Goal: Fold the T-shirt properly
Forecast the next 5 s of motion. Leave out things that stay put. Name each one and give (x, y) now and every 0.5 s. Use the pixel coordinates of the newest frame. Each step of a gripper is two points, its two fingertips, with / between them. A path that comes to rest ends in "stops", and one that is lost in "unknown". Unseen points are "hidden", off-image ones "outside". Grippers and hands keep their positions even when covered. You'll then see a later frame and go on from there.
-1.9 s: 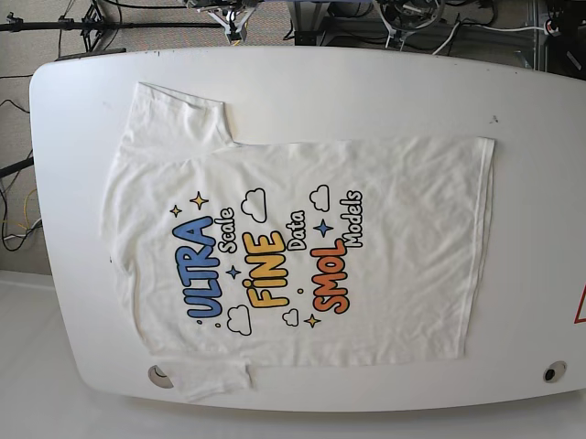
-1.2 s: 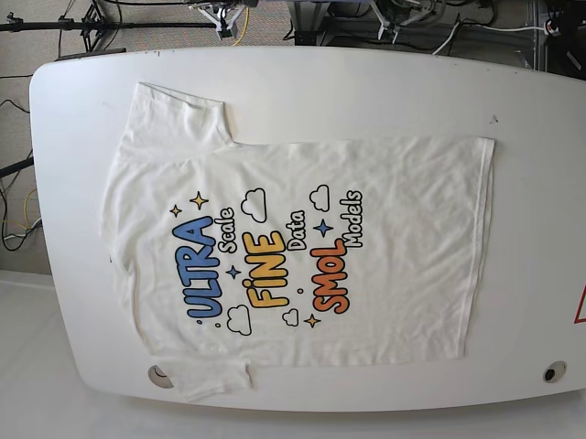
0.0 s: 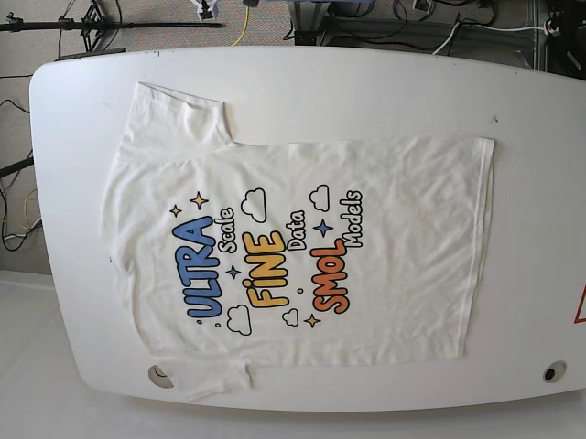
robot's left gripper: outside outside outside outside (511, 5)/(510, 5) (519, 10)/(518, 10) (527, 28)/(515, 24) (517, 44)/(502, 38) (529, 71)/(513, 66) (543, 114)/(525, 109) (535, 122)/(517, 117)
robot's right gripper: outside outside outside outside outside outside outside (119, 25)/(119, 25) (119, 67)/(118, 67) (102, 110)/(99, 110) (116, 110)/(101, 107)

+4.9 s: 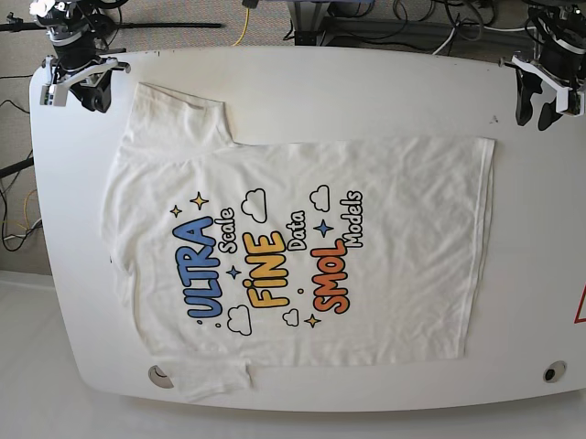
robot's left gripper: (539, 128)/(522, 123) (533, 117)/(515, 112) (532, 116)/(513, 111) (530, 120)/(512, 115) (531, 121)/(512, 116) (531, 124)/(512, 119) (530, 123)/(512, 118) (527, 123)/(510, 120) (534, 135)/(519, 135) (520, 134)/(507, 136) (515, 131)/(502, 134)
robot's right gripper: (107, 112)/(98, 111) (131, 118)/(107, 114) (136, 132)/(112, 128) (156, 128)/(133, 125) (161, 133)/(140, 128) (162, 135)/(140, 130) (161, 135)/(140, 130) (157, 134)/(143, 131) (157, 133)/(145, 130) (159, 133)/(146, 130) (156, 128)/(153, 128)

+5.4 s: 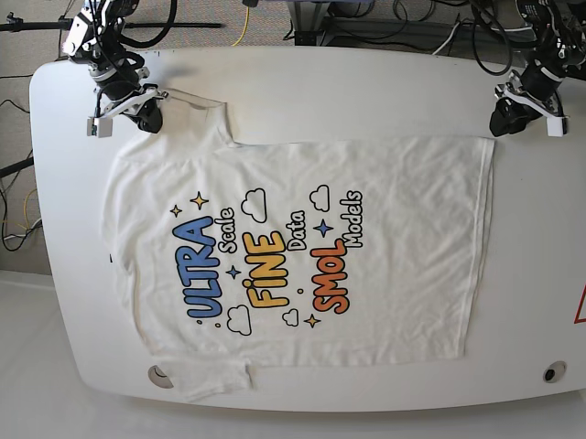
white printed T-shirt: (284, 246) (284, 246) (284, 246) (284, 246) (284, 246) (284, 246) (284, 246) (284, 246) (282, 243) (277, 236) (273, 229)
robot's left gripper: (511, 133)/(498, 134) (496, 136)/(490, 137) (494, 136)/(491, 136) (493, 138)/(493, 138) (499, 136)/(499, 136) (506, 143)/(491, 145) (506, 141)/(492, 144) (497, 139)/(497, 139) (493, 129)/(493, 129) (493, 117)/(493, 117) (509, 115)/(509, 115)
robot's right gripper: (156, 128)/(155, 128) (156, 129)/(155, 129) (156, 130)/(155, 130) (156, 130)/(155, 130) (156, 130)/(155, 130) (157, 131)/(156, 131) (157, 131)/(156, 131) (157, 131)/(156, 131) (145, 124)/(145, 124) (145, 111)/(145, 111) (139, 108)/(138, 108)

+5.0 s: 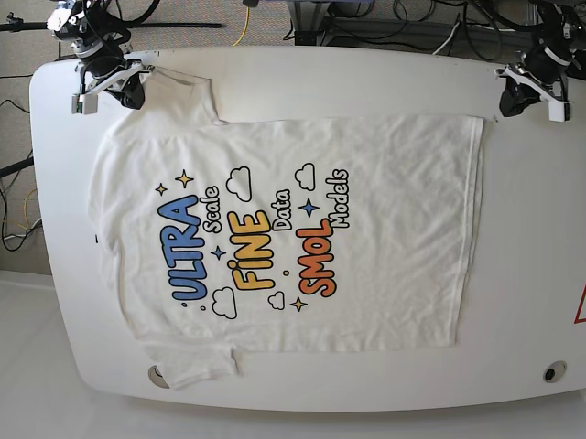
robot's left gripper: (509, 115)/(509, 115) (520, 113)/(518, 113) (515, 115)/(500, 116) (520, 118)/(502, 119) (527, 124)/(511, 125) (500, 128)/(481, 128) (495, 126)/(478, 126) (493, 128)/(476, 128) (480, 132)/(465, 132) (464, 130)/(461, 130) (471, 133)/(459, 133)

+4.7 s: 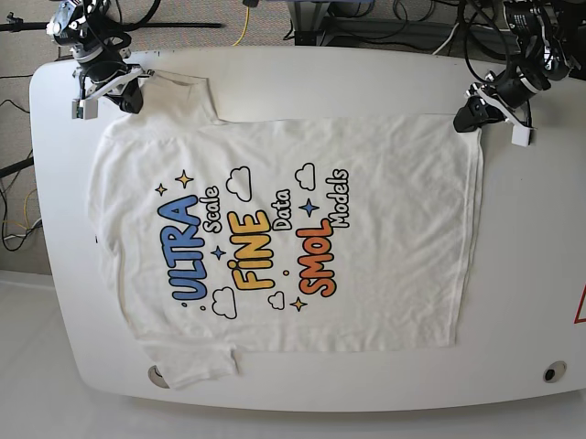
white printed T-shirt: (273, 229) (273, 229) (277, 222) (282, 200) (284, 198) (283, 205) (283, 213) (283, 221) (285, 228) (288, 234) (290, 237)
robot's left gripper: (467, 131)/(463, 131) (465, 130)/(459, 130) (470, 109)/(469, 109) (481, 98)/(480, 98) (484, 101)/(484, 101) (490, 124)/(489, 124) (493, 156)/(493, 156) (493, 155)/(493, 155) (503, 183)/(503, 183) (500, 185)/(500, 185) (503, 192)/(502, 192)
robot's right gripper: (138, 112)/(137, 112) (137, 112)/(137, 111) (135, 104)/(134, 104) (124, 97)/(124, 97) (125, 93)/(124, 93) (124, 111)/(123, 111) (121, 137)/(120, 137) (116, 146)/(115, 146) (120, 180)/(119, 180) (127, 192)/(127, 192) (127, 202)/(126, 202)

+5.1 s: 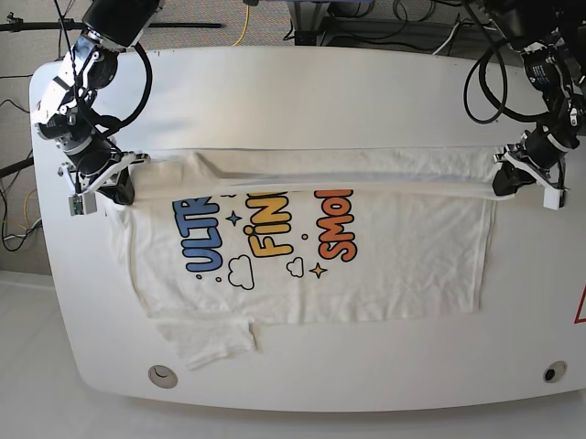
robot's left gripper: (503, 195)/(502, 195) (502, 207)/(502, 207) (492, 218)/(492, 218) (499, 216)/(492, 217) (515, 226)/(497, 226) (524, 230)/(501, 229) (521, 206)/(499, 201) (518, 188)/(489, 182) (513, 184)/(485, 178) (508, 188)/(480, 181) (510, 180)/(483, 175)
robot's right gripper: (128, 202)/(127, 202) (135, 213)/(134, 213) (137, 218)/(136, 218) (142, 213)/(132, 213) (143, 217)/(117, 217) (150, 207)/(117, 210) (141, 193)/(106, 196) (128, 169)/(95, 171) (150, 173)/(117, 175) (143, 173)/(117, 173) (132, 172)/(130, 172)

